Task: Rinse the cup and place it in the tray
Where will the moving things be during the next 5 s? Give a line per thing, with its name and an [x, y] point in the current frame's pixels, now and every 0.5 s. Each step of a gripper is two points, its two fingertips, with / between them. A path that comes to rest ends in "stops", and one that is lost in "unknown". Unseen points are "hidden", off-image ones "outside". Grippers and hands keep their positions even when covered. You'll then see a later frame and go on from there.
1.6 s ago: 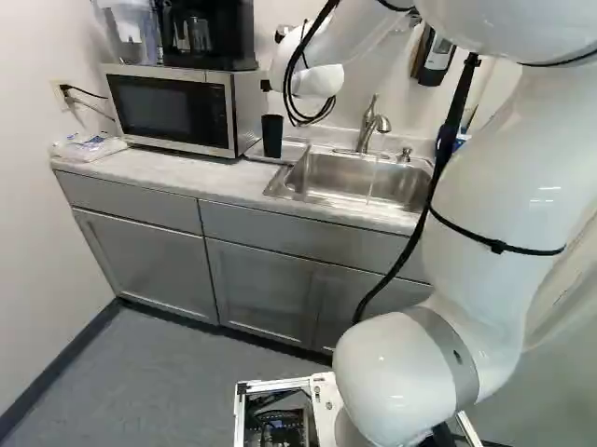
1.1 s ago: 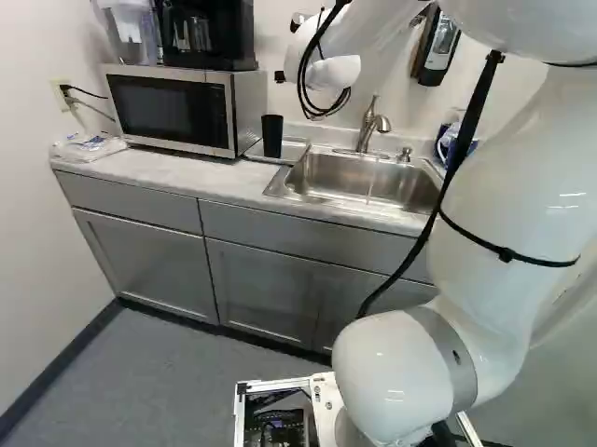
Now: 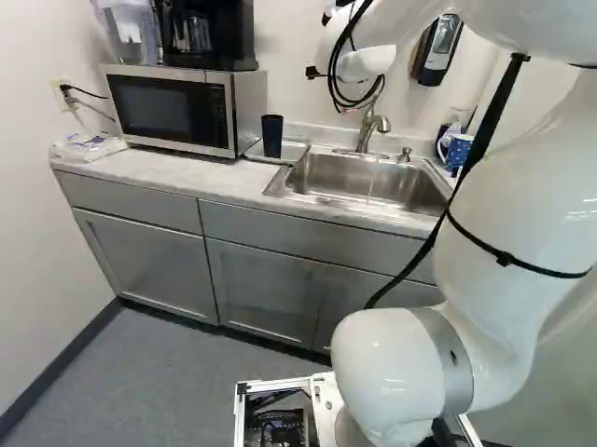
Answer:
black robot gripper: [314, 73]/[357, 76] [324, 74]/[367, 78] [333, 75]/[376, 79] [340, 76]/[382, 80] [340, 81]/[382, 85] [338, 85]/[379, 88] stops

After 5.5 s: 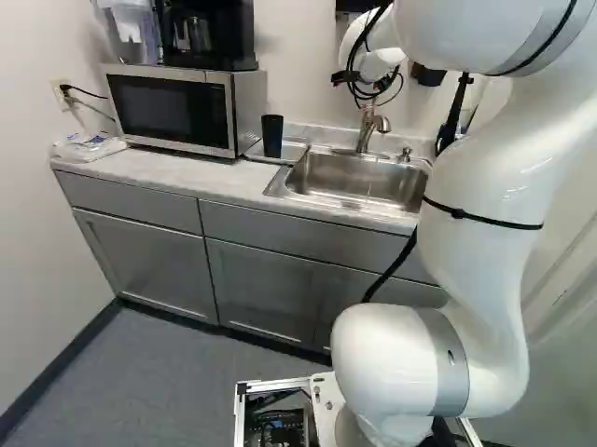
black robot gripper: [336, 83]/[378, 87] [340, 83]/[380, 87] [338, 88]/[378, 92] [337, 91]/[378, 95] [337, 93]/[378, 97] [332, 92]/[375, 97] [325, 96]/[369, 102] [326, 108]/[371, 115] [334, 123]/[381, 130] [342, 138]/[391, 145] [348, 148]/[399, 154]

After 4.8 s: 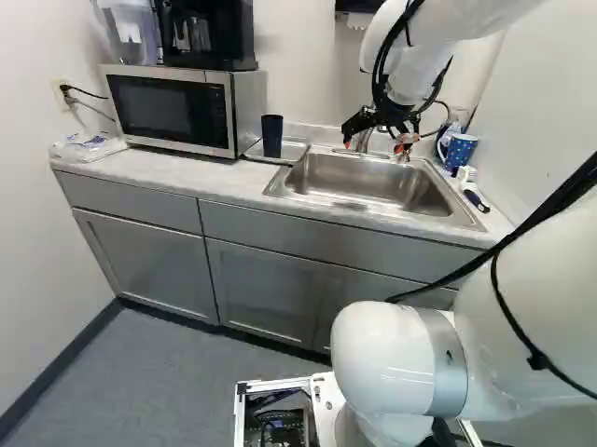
metal faucet handle: hidden hidden hidden [370, 108] [370, 107] [370, 106] [370, 104] [359, 102] [354, 101] stops

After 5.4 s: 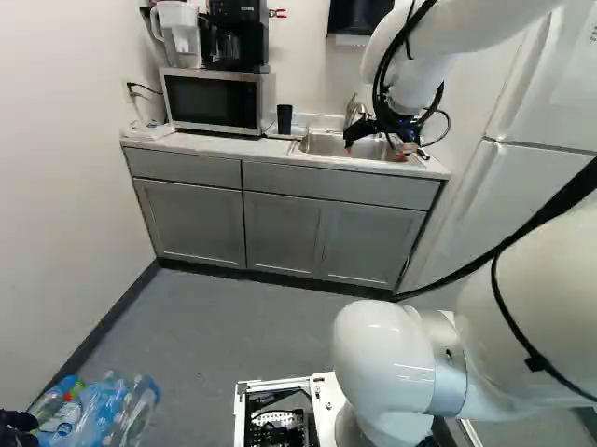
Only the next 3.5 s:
black robot gripper: [349, 153]/[399, 159] [342, 158]/[392, 165] [334, 165]/[384, 171] [326, 174]/[376, 179] [318, 185]/[369, 190] [312, 194]/[363, 199] [309, 200]/[359, 205] [306, 203]/[357, 209]

